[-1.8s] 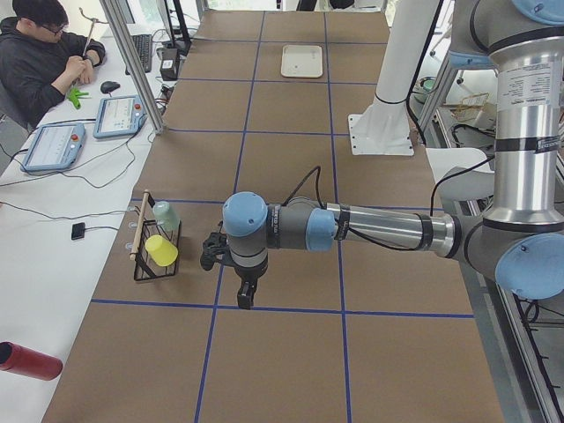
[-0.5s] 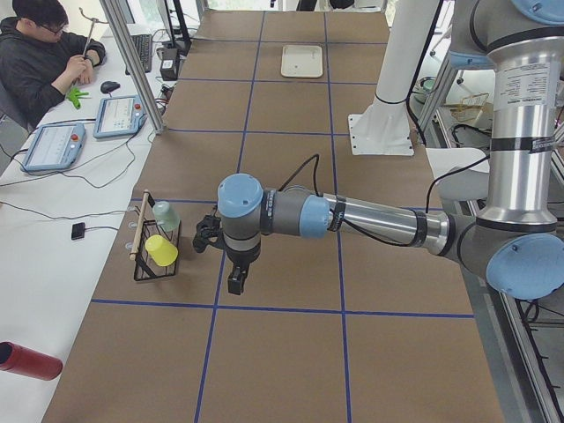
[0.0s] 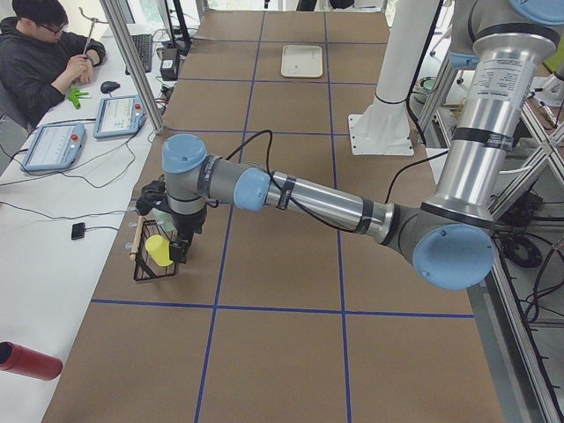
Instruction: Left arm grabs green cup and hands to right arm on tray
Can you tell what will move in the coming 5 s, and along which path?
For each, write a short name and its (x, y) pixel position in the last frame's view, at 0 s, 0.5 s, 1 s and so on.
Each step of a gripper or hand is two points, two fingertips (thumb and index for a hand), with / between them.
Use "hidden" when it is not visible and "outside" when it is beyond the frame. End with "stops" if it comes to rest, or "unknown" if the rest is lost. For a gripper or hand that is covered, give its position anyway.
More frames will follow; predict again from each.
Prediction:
green-handled reacher tool: (83, 60) (83, 60) (83, 60) (83, 60) (83, 60) (83, 60) (82, 58) (75, 51) (69, 44) (59, 45) (48, 48)
hand on the left: (83, 58)/(88, 62) (83, 58)/(87, 61) (82, 57)/(87, 61) (82, 57)/(87, 62) (83, 60)/(88, 64) (85, 63)/(90, 67) (84, 67)/(89, 71) (75, 73)/(82, 78) (67, 79)/(74, 85) (67, 75)/(74, 82) (70, 69)/(77, 76)
hand on the right: (80, 74)/(83, 83) (80, 74)/(83, 83) (80, 74)/(83, 83) (80, 74)/(83, 83) (81, 75)/(83, 83) (81, 75)/(83, 83) (79, 74)/(81, 82) (71, 66)/(69, 73) (63, 58)/(58, 64) (52, 49)/(51, 56) (41, 38)/(45, 49)
robot's left gripper: (180, 260)/(194, 233) (162, 231)/(178, 208) (145, 220)/(156, 198) (149, 215)/(155, 194) (156, 214)/(161, 194) (158, 218)/(163, 198) (158, 220)/(164, 199) stops

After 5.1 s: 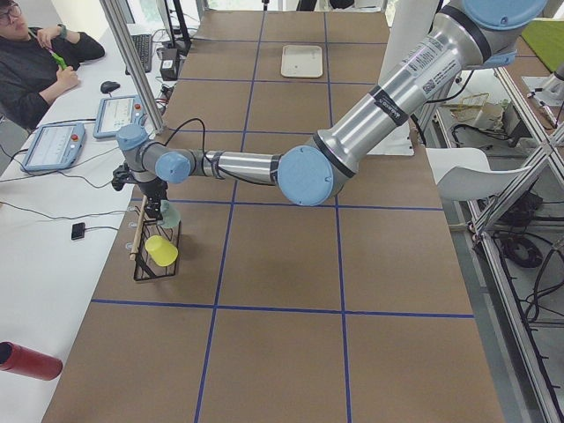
pale green cup: (167, 214) (166, 210) (161, 204) (156, 197) (159, 186) (163, 175) (165, 169) hidden hidden hidden (243, 102)
robot's left gripper: (160, 219)/(166, 203) (158, 214)/(164, 200) (153, 211)/(158, 197) (148, 202)/(154, 187) (148, 192)/(154, 176) (151, 178)/(158, 163) (164, 169)/(170, 153) (183, 153)/(186, 136) (192, 145)/(193, 127) (209, 135)/(210, 117) (230, 123)/(228, 105)
robot's right gripper: (265, 12)/(263, 5) (264, 12)/(263, 5) (264, 12)/(263, 5) (264, 12)/(263, 5) (264, 12)/(263, 5) (262, 13)/(260, 7) (252, 17)/(250, 14) (243, 19)/(244, 18) (235, 26)/(240, 25) (237, 37)/(242, 42) (250, 38)/(253, 49)

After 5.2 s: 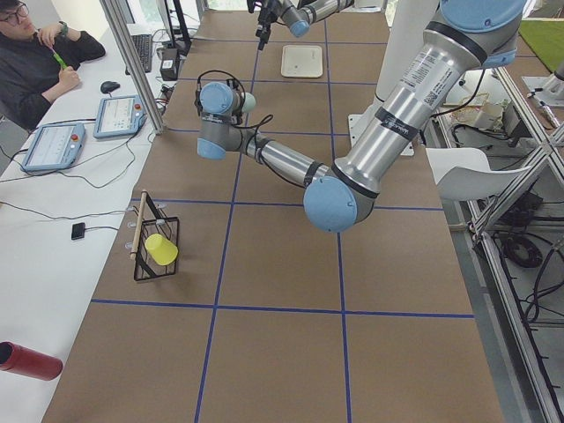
pale green cup: (243, 102) (254, 90) (265, 77) (281, 70) (294, 67) (300, 65) (306, 64) stops
robot's left gripper: (240, 113)/(239, 95) (256, 84)/(253, 65) (264, 86)/(258, 69) (281, 85)/(274, 69) (293, 82)/(286, 66) (299, 80)/(292, 64) (306, 77)/(299, 62) (310, 77)/(303, 62) stops
robot's right gripper: (257, 38)/(259, 51) (268, 38)/(269, 54) (274, 28)/(277, 48) (290, 33)/(293, 57) (295, 36)/(298, 60) (295, 37)/(298, 61) (296, 38)/(300, 62) (297, 40)/(300, 62) (297, 45)/(299, 66) (297, 45)/(300, 66) (297, 49)/(299, 63)

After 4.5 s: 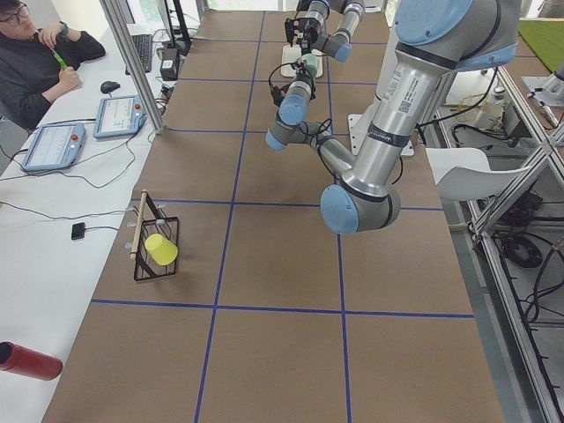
pale green cup: (308, 64) (308, 64) (308, 64) (308, 64) (308, 64) (308, 64) (308, 64) (308, 64) (295, 61) (278, 56) (264, 52)
robot's left gripper: (311, 78)/(303, 62) (311, 78)/(303, 63) (311, 78)/(304, 63) (311, 78)/(304, 62) (311, 78)/(304, 62) (311, 78)/(304, 62) (311, 76)/(304, 61) (311, 79)/(303, 57) (311, 80)/(303, 58) (309, 82)/(301, 60) (296, 96)/(293, 73)
robot's right gripper: (297, 45)/(300, 65) (297, 49)/(299, 63) (297, 50)/(299, 63) (296, 51)/(298, 64) (297, 53)/(299, 63) (299, 58)/(299, 63) (299, 60)/(300, 63) (299, 60)/(300, 62) (298, 59)/(298, 60) (278, 55)/(279, 56) (259, 49)/(260, 50)

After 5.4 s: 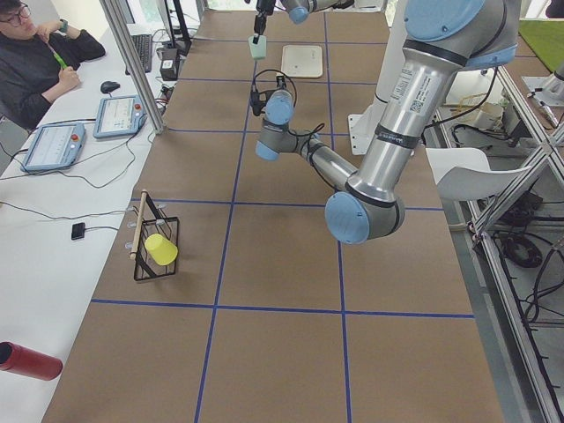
pale green cup: (257, 48) (259, 40) (267, 38) (276, 40) (284, 43) (288, 46) (291, 48) (292, 51) (293, 54) stops
hand on the right: (38, 32)/(42, 40) (39, 30)/(37, 25) (39, 30)/(35, 24) (39, 29)/(35, 22) (39, 28)/(34, 20) stops
robot's left gripper: (280, 107)/(278, 83) (250, 126)/(252, 101) (232, 174)/(241, 150) (222, 221)/(237, 199) (224, 255)/(241, 233) (230, 265)/(246, 242) stops
robot's right gripper: (254, 45)/(254, 45) (255, 40)/(255, 40) (267, 38)/(267, 38) (275, 43)/(275, 42) (284, 47)/(284, 46) (290, 49)/(289, 48) (291, 53)/(291, 52) (292, 55)/(292, 55) (293, 58)/(293, 57) (294, 60)/(291, 54) (292, 49)/(287, 40)

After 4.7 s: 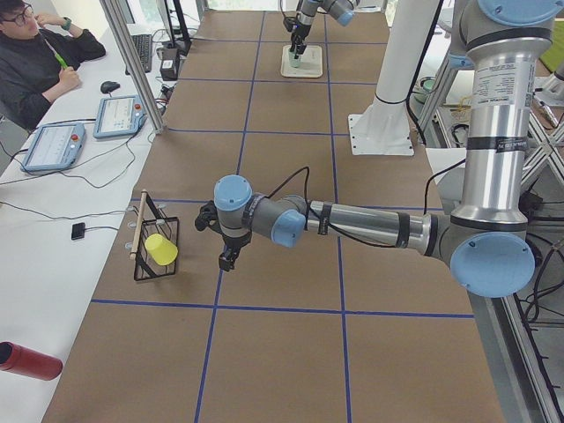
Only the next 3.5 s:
robot's left gripper: (231, 266)/(246, 242) (231, 269)/(246, 245) (232, 298)/(244, 269) (247, 307)/(255, 277) (254, 310)/(262, 278) (249, 301)/(258, 270) stops
robot's right gripper: (294, 58)/(290, 50) (287, 42)/(281, 33) (271, 18)/(265, 8) (272, 9)/(267, 1) (278, 7)/outside stops

